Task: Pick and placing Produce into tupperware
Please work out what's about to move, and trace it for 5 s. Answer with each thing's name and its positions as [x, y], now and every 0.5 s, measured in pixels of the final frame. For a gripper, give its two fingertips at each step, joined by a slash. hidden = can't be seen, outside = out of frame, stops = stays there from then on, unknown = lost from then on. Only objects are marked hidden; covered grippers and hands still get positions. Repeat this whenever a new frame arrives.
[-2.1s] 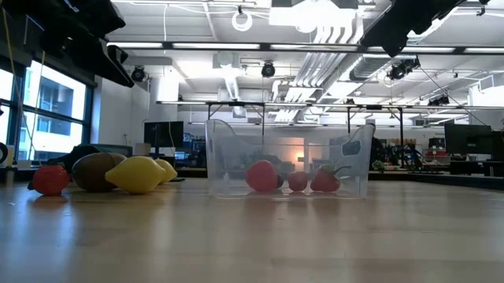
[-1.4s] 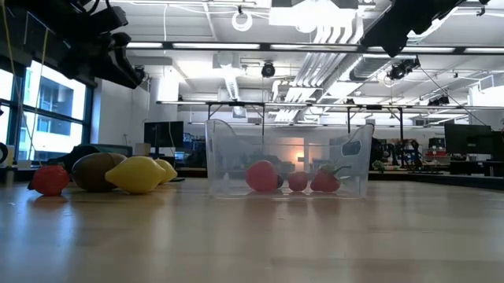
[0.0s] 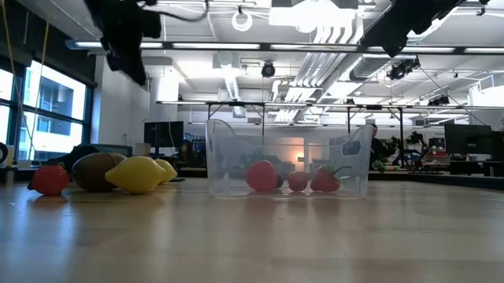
small yellow lemon: [159, 171] [159, 171] [159, 171] [159, 171] [159, 171] [159, 171] [159, 171] [159, 171] [162, 171] [180, 165] [215, 141]
robot's left gripper: [143, 83]/[143, 79] [154, 114]/[153, 111] [167, 135]/[166, 132] [165, 153]/[167, 152] [165, 159]/[169, 158] [164, 169]/[167, 170] [153, 177]/[154, 180] [155, 179]/[156, 182] [159, 180]/[160, 182] [177, 172]/[178, 174] [213, 147]/[215, 145]

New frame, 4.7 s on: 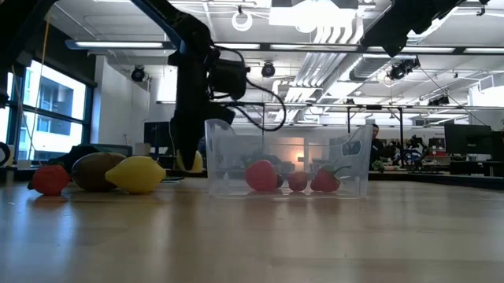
small yellow lemon: [189, 160] [232, 128] [275, 134] [329, 174] [402, 175] [415, 173] [411, 174] [405, 174] [405, 174] [409, 174] [411, 174]
robot's left gripper: [188, 165]/[190, 166] [230, 129]/[231, 125] [259, 76]/[254, 68] [255, 80]/[252, 80] [260, 82]/[258, 81] [258, 83]/[257, 81] [245, 68]/[243, 67] [214, 49]/[212, 47] [170, 69]/[169, 67] [136, 122]/[137, 120] [147, 136]/[151, 134]

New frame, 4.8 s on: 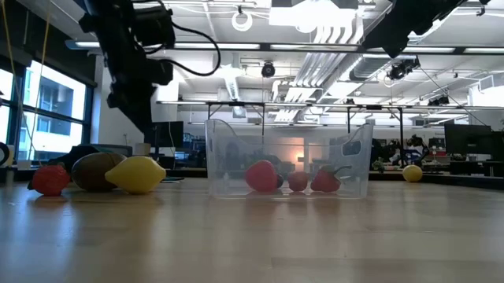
red strawberry: hidden hidden hidden hidden hidden hidden hidden hidden [167, 137] [217, 79] [252, 108]
robot's left gripper: [147, 130]/[151, 128] [145, 141]/[149, 140] [135, 142]/[139, 142] [132, 144]/[140, 143] [133, 166]/[143, 164] [142, 176]/[152, 176] [143, 176]/[149, 176] [143, 176]/[150, 176] [171, 137]/[177, 134] [219, 82]/[222, 78] [257, 112]/[257, 109]

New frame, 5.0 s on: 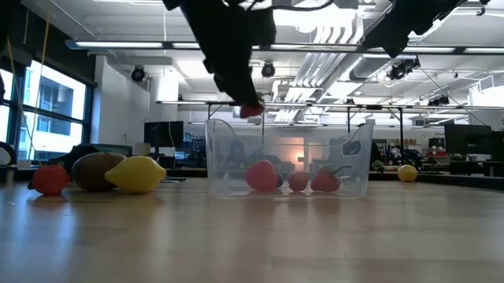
red strawberry: [252, 108] [258, 127] [264, 146] [264, 158] [262, 167] [261, 176] stops
robot's left gripper: [257, 112]/[257, 109] [269, 146]/[269, 145] [269, 149]/[270, 151] [268, 149]/[270, 151] [267, 136]/[269, 136] [238, 70]/[239, 66] [181, 54]/[183, 52] [165, 108]/[167, 103] [147, 146]/[145, 146] [156, 145]/[151, 146] [152, 148]/[152, 151]

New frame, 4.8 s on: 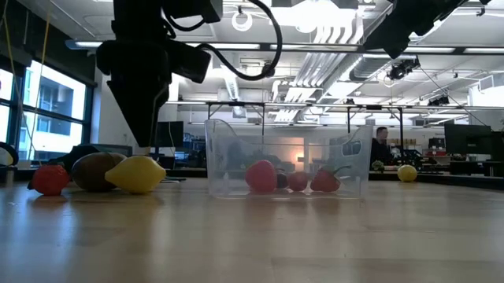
large yellow lemon: [136, 175] [138, 175] [140, 175] [142, 175] [141, 175] [142, 173] [144, 172] [146, 170] [169, 146] [207, 109] [241, 84]
robot's left gripper: [155, 145]/[154, 148] [147, 163]/[147, 165] [155, 168]/[153, 170] [158, 179]/[152, 183] [159, 179]/[153, 183] [158, 179]/[151, 183] [159, 178]/[152, 183] [160, 177]/[154, 181] [179, 133]/[176, 138] [221, 67]/[221, 70] [252, 86]/[254, 89]

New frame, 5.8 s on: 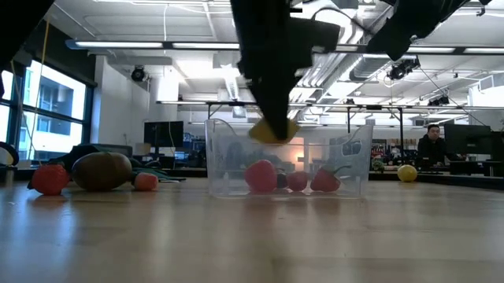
large yellow lemon: [274, 129] [267, 144] [267, 147] [268, 157] [269, 168] stops
red strawberry: [261, 176] [261, 176] [257, 177] [252, 176] [247, 176] [241, 176] stops
large round red fruit: [261, 176] [261, 177] [257, 177] [254, 177] [252, 177] [246, 176] stops
small red cherry: [298, 182] [298, 182] [298, 182] [304, 182] [310, 182] stops
strawberry with green stem: [326, 179] [326, 179] [326, 179] [333, 179] [341, 178] stops
robot's left gripper: [276, 129]/[280, 137] [270, 142]/[274, 150] [271, 145]/[277, 152] [270, 146]/[276, 153] [268, 145]/[275, 153] [250, 81]/[257, 77] [240, 44]/[252, 39] [149, 69]/[158, 65] [96, 112]/[112, 111] [101, 146]/[116, 144] [105, 158]/[118, 159]

